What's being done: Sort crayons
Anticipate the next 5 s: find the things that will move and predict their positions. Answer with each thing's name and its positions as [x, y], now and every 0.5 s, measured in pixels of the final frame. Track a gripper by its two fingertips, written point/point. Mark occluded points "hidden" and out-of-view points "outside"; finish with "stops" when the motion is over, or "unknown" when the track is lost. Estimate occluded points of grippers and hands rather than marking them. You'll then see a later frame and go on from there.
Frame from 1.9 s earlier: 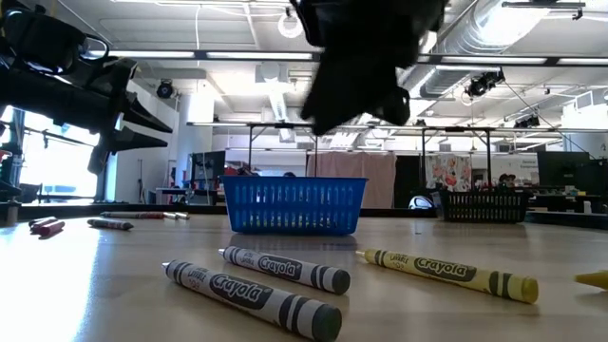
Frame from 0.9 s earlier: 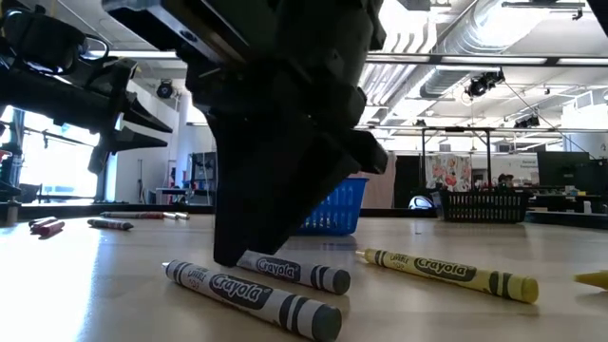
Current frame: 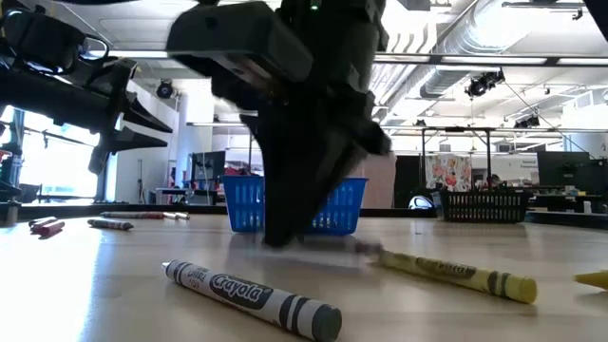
gray crayon: [319, 249] hidden hidden hidden [319, 61] [321, 52] [321, 49] [317, 36] [310, 10] [316, 17] [319, 14]
yellow crayon: [450, 272] [503, 266] stops
robot's left gripper: [168, 144]/[173, 133] [168, 144]/[173, 133] [168, 144]/[173, 133] [168, 144]/[173, 133] [168, 144]/[173, 133] [166, 143]/[171, 133] [179, 105]/[180, 92] [197, 42]/[196, 27] [262, 28]/[264, 14] [294, 25]/[298, 11] [319, 19]/outside
robot's right gripper: [280, 234]/[281, 234] [333, 51]/[334, 52] [398, 34]/[398, 34] [339, 65]/[340, 66] [309, 55]/[310, 57] [311, 42]/[312, 43] [311, 39]/[311, 41] [307, 28]/[307, 29] outside [311, 10]/[312, 11] [307, 8]/[308, 9]

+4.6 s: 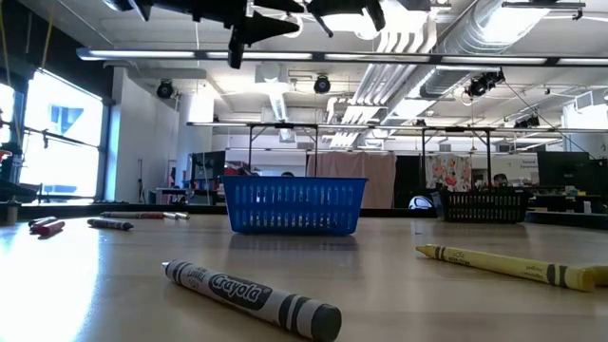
gray crayon: [318, 20] [319, 13] [320, 6] [321, 3] hidden hidden hidden hidden hidden hidden hidden
robot's left gripper: [301, 25]/[305, 10] [322, 19]/outside [327, 12]/[330, 2] [328, 11]/[329, 3] [328, 8]/[329, 6] [305, 14]/[305, 13] outside outside outside outside [303, 153]/[267, 140]
robot's right gripper: [310, 10]/[310, 11] [307, 7]/[307, 8] outside outside outside outside/[329, 6] [358, 7]/[363, 21] [366, 7]/[376, 28] [328, 2]/[346, 37] outside outside

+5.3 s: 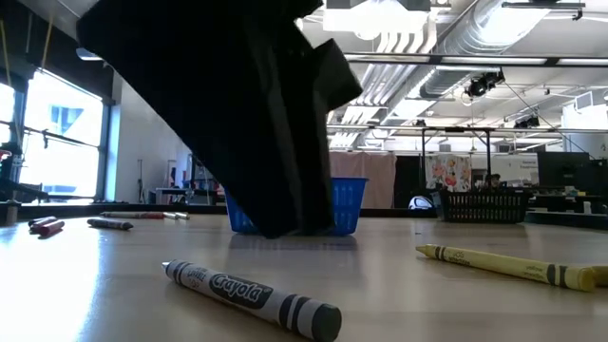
gray crayon: [253, 297] [253, 297] [253, 297] [255, 271] hidden hidden hidden hidden hidden hidden hidden
robot's left gripper: [307, 230]/[276, 231] [224, 258]/[180, 265] [176, 326]/outside [183, 301]/[182, 301] [178, 159]/[178, 159] outside outside outside outside [64, 47]/[63, 41] [110, 152]/[105, 155]
robot's right gripper: outside outside outside outside outside outside outside/[598, 9] outside/[580, 14] outside/[578, 10] outside/[573, 13] [498, 38]/[493, 48]

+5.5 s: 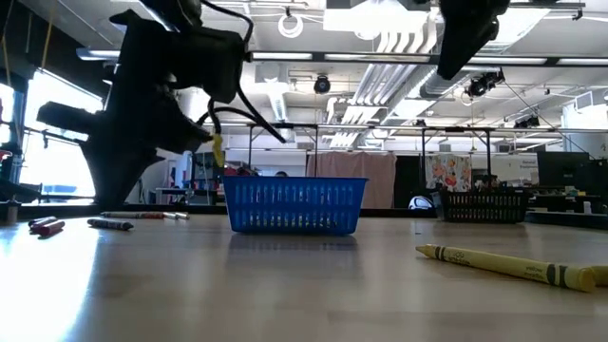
dark gray crayon: [110, 224] [110, 224] [111, 224] [113, 223] [155, 97] hidden hidden hidden hidden hidden hidden
robot's left gripper: [116, 205]/[106, 206] [111, 209]/[101, 208] [112, 229]/[102, 229] [112, 226]/[111, 226] [139, 97]/[139, 97] outside outside outside [83, 97]/[89, 91] [88, 141]/[94, 143] [59, 186]/[67, 189]
robot's right gripper: [444, 75]/[447, 79] [434, 84]/[438, 88] [432, 84]/[438, 88] [431, 83]/[437, 87] [439, 80]/[443, 86] [445, 76]/[445, 82] [444, 76]/[443, 82] [446, 75]/[445, 82] [449, 76]/[448, 83] [434, 85]/[436, 91] [416, 92]/[421, 97]

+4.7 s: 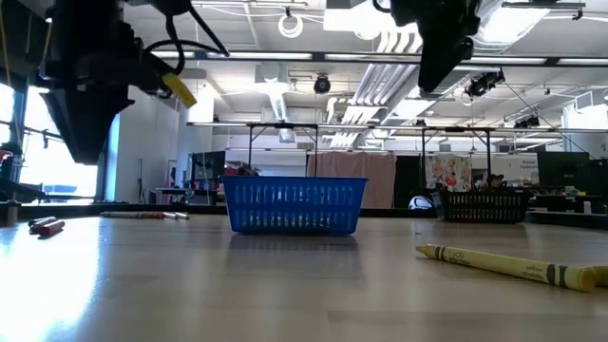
red crayon: [51, 228] [51, 228] [51, 228] [74, 220] [103, 211] [147, 184] [248, 89] [288, 40] [293, 24] [310, 36] [366, 71]
robot's left gripper: [83, 164]/[90, 166] [53, 199]/[63, 201] [45, 211]/[60, 211] [39, 230]/[60, 230] [44, 238]/[46, 238] [160, 183]/[160, 183] [258, 90]/[258, 90] [290, 47]/[290, 47] [299, 36]/[299, 36] [300, 40]/[300, 40] [295, 45]/[297, 42]
robot's right gripper: [424, 87]/[427, 93] [415, 94]/[421, 98] [416, 93]/[421, 98] [419, 92]/[422, 98] [425, 92]/[427, 98] [417, 70]/[420, 77] [331, 25]/[337, 36] [304, 14]/[314, 34] [296, 15]/[307, 37] [290, 22]/[298, 37] [308, 42]/[309, 43]

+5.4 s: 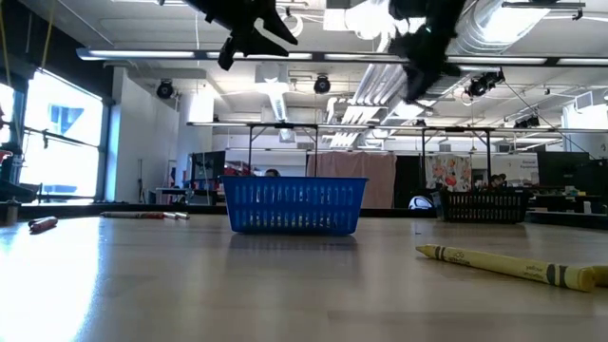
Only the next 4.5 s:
red crayon: [410, 99] [458, 164] hidden hidden hidden hidden hidden hidden hidden hidden
robot's left gripper: [290, 53]/[297, 44] [290, 52]/[298, 42] [302, 83]/[309, 74] [329, 142]/[336, 139] [337, 179]/[343, 178] [324, 198]/[329, 196] [309, 207]/[311, 206] [311, 211]/[311, 212] stops
robot's right gripper: [409, 105]/[409, 105] [464, 174]/[466, 174] [452, 161]/[460, 163] [439, 136]/[444, 141] [436, 136]/[441, 140] stops

